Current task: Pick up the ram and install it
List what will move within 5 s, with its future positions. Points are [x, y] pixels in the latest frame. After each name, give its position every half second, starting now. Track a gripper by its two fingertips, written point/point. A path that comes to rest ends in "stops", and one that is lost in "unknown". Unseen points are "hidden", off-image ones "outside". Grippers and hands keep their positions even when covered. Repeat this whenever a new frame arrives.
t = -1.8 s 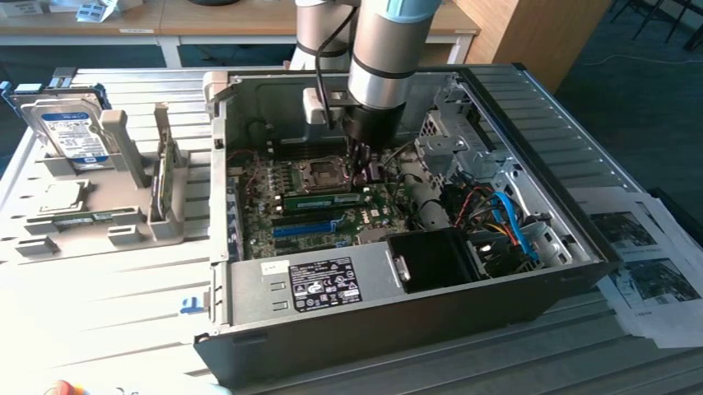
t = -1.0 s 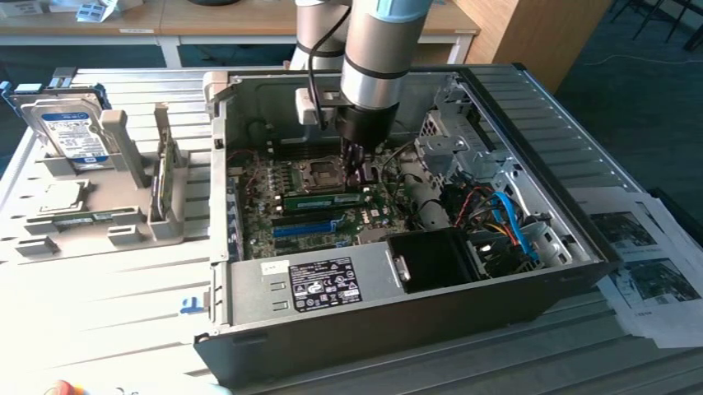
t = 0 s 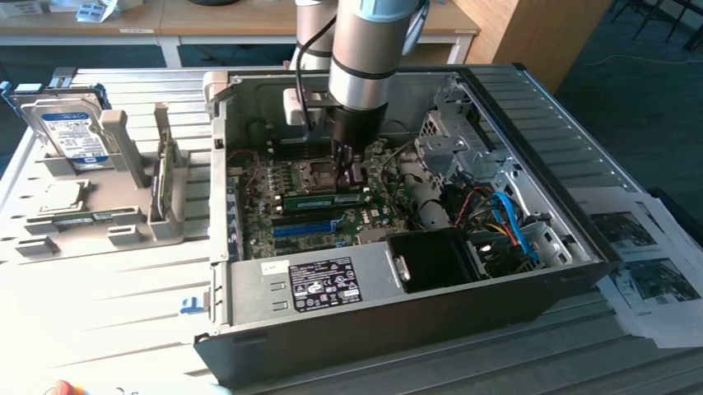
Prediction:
gripper: [366, 219]/[366, 219] [364, 218]/[364, 219] [363, 218]/[363, 219] [361, 218]/[361, 218] [358, 218]/[358, 218] [355, 218]/[355, 218] [351, 218]/[351, 218] [347, 218]/[347, 218] stops

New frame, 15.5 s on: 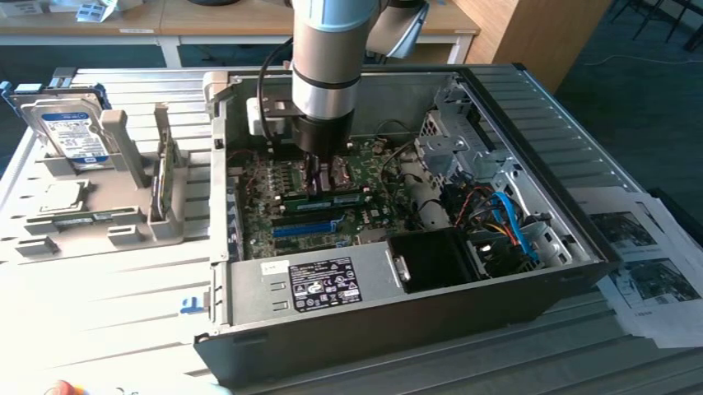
gripper: [339, 223]/[339, 223] [339, 222]/[339, 222] [339, 221]/[339, 221] [339, 218]/[339, 218] [339, 216]/[339, 216] [340, 213]/[340, 213] [340, 211]/[340, 211] [340, 208]/[340, 208] [340, 205]/[340, 205] stops

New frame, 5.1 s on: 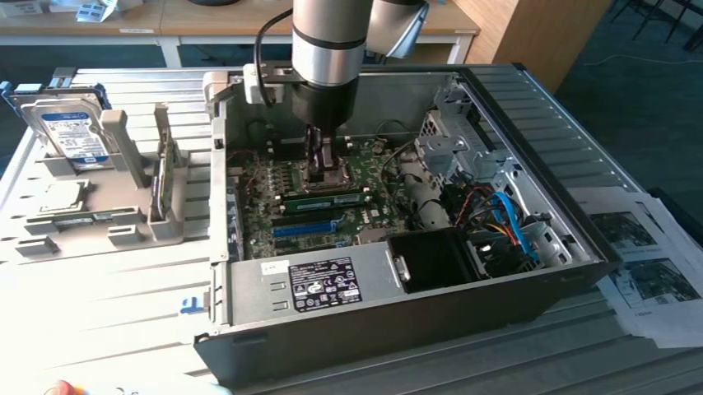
gripper: [341, 202]/[341, 202] [343, 202]/[343, 202] [349, 202]/[349, 202] [355, 203]/[355, 203] [358, 203]/[358, 203] [359, 202]/[359, 202] [359, 199]/[359, 199] [359, 195]/[359, 195] [360, 190]/[360, 191] [360, 186]/[360, 186] [361, 183]/[361, 183]

